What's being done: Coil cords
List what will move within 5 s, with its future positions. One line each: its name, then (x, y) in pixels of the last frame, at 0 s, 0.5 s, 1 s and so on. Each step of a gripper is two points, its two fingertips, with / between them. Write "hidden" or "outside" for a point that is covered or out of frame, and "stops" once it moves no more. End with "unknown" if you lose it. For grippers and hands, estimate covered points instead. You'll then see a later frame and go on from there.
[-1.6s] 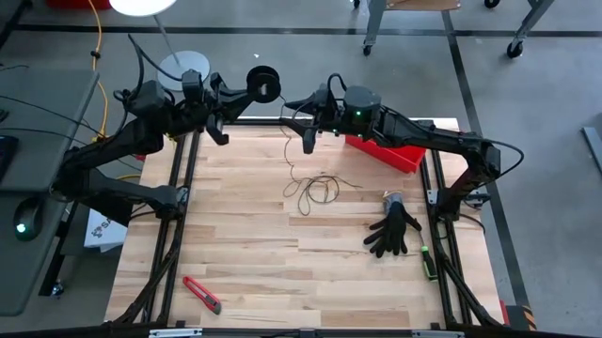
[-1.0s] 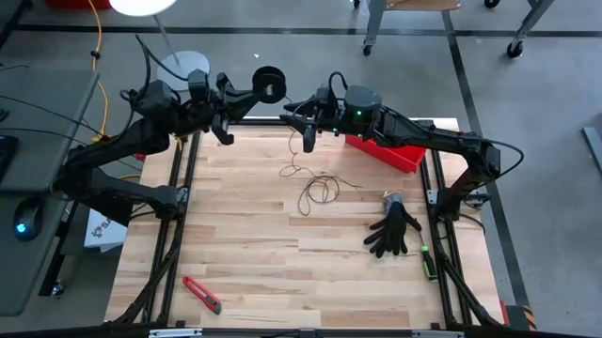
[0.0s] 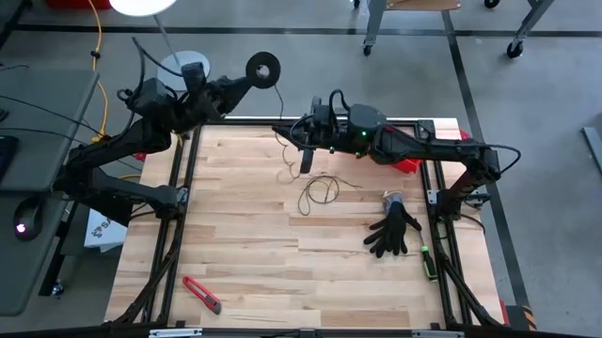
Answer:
black spool: (262, 70) (270, 76) (277, 82) (285, 88) (284, 88) (283, 88) (282, 87) (280, 86) (277, 83) (273, 77) (267, 68)
robot's left gripper: (257, 77)/(257, 77) (282, 92)/(282, 92) (275, 89)/(275, 89) (276, 91)/(276, 91) (276, 91)/(276, 91) (275, 90)/(275, 90) (273, 90)/(273, 90) (268, 87)/(268, 87) (267, 86)/(267, 86) (263, 79)/(263, 79) (259, 71)/(259, 71)

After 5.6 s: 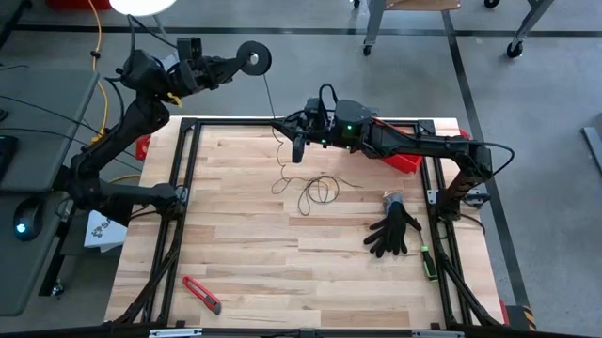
black spool: (253, 58) (255, 64) (264, 65) (274, 71) (287, 85) (296, 102) (292, 120) (274, 141) (260, 120) (256, 102) (253, 85)
robot's left gripper: (243, 59)/(243, 59) (246, 65)/(246, 65) (250, 65)/(250, 65) (270, 72)/(270, 72) (281, 82)/(281, 82) (285, 100)/(285, 100) (283, 117)/(283, 117) (264, 140)/(264, 140) (250, 120)/(250, 120) (250, 97)/(250, 97) (253, 88)/(253, 88)
robot's right gripper: (270, 125)/(270, 125) (270, 125)/(270, 125) (269, 127)/(269, 127) (265, 136)/(265, 136) (265, 142)/(265, 142) (265, 136)/(265, 136) (268, 127)/(268, 127) (270, 117)/(270, 117) (277, 107)/(277, 107) (281, 110)/(281, 110) (281, 111)/(281, 110)

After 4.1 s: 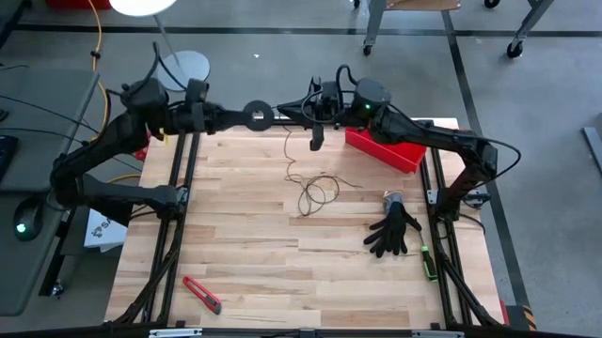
black spool: (258, 116) (255, 99) (253, 81) (250, 64) (257, 60) (256, 56) (253, 54) (253, 54) (254, 55) stops
robot's left gripper: (250, 115)/(250, 115) (250, 92)/(250, 92) (252, 85)/(252, 85) (244, 70)/(244, 70) (256, 71)/(256, 71) (246, 62)/(246, 62) (245, 60)/(245, 60) (245, 60)/(245, 60) (245, 61)/(245, 61) (252, 63)/(252, 63) (250, 62)/(250, 62)

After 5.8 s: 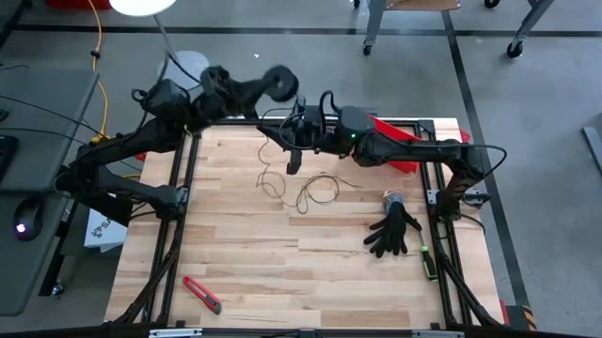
black spool: (280, 84) (274, 88) (275, 96) (273, 106) (269, 117) (264, 108) (270, 114) (266, 128) (250, 135) (238, 99) (244, 81)
robot's left gripper: (269, 82)/(269, 82) (262, 86)/(262, 86) (263, 90)/(263, 90) (268, 106)/(268, 106) (261, 120)/(261, 120) (252, 104)/(252, 104) (261, 110)/(261, 110) (261, 129)/(261, 129) (240, 139)/(240, 139) (234, 98)/(234, 98) (237, 88)/(237, 88)
robot's right gripper: (258, 127)/(258, 127) (254, 131)/(254, 131) (251, 139)/(251, 139) (249, 132)/(249, 132) (249, 125)/(249, 125) (249, 129)/(249, 129) (247, 126)/(247, 126) (249, 111)/(249, 111) (262, 96)/(262, 96) (270, 106)/(270, 106) (269, 122)/(271, 114)

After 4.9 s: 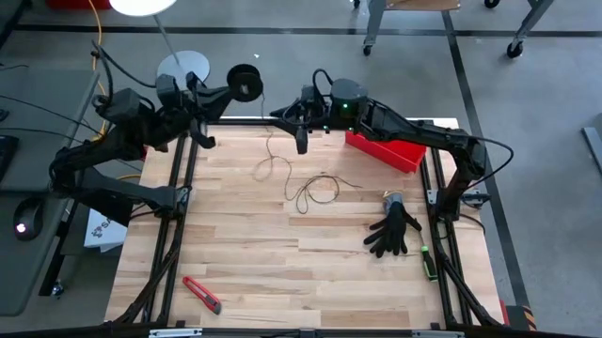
black spool: (245, 83) (241, 77) (250, 80) (250, 80) (275, 95) (278, 107) (273, 100) (277, 106) (272, 132) (260, 133) (245, 115)
robot's left gripper: (237, 88)/(237, 88) (234, 83)/(234, 83) (242, 85)/(242, 85) (242, 84)/(242, 84) (263, 88)/(263, 88) (263, 99)/(263, 99) (255, 92)/(255, 92) (270, 102)/(270, 102) (268, 128)/(268, 128) (246, 150)/(246, 150) (240, 117)/(240, 117)
robot's right gripper: (269, 121)/(270, 116) (267, 130)/(269, 119) (267, 126)/(268, 119) (267, 123)/(267, 123) (251, 138)/(251, 138) (252, 129)/(252, 129) (252, 132)/(252, 132) (250, 127)/(250, 127) (251, 121)/(251, 121) (255, 118)/(255, 118) (264, 118)/(264, 118)

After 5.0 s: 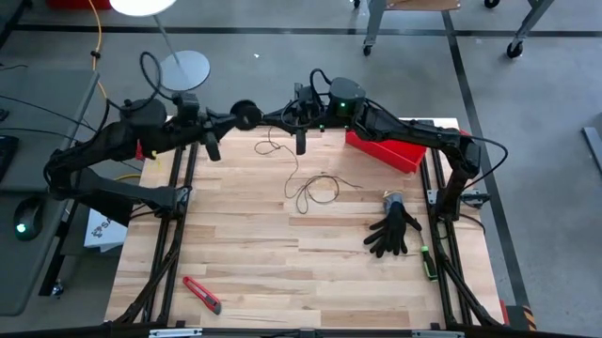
black spool: (245, 115) (243, 99) (245, 96) (245, 88) (254, 88) stops
robot's left gripper: (240, 117)/(240, 117) (237, 102)/(237, 102) (239, 99)/(239, 99) (237, 92)/(237, 92) stops
robot's right gripper: (264, 118)/(264, 118) (265, 124)/(265, 120) (262, 124)/(265, 113) (267, 129)/(270, 117) (266, 120)/(270, 109) stops

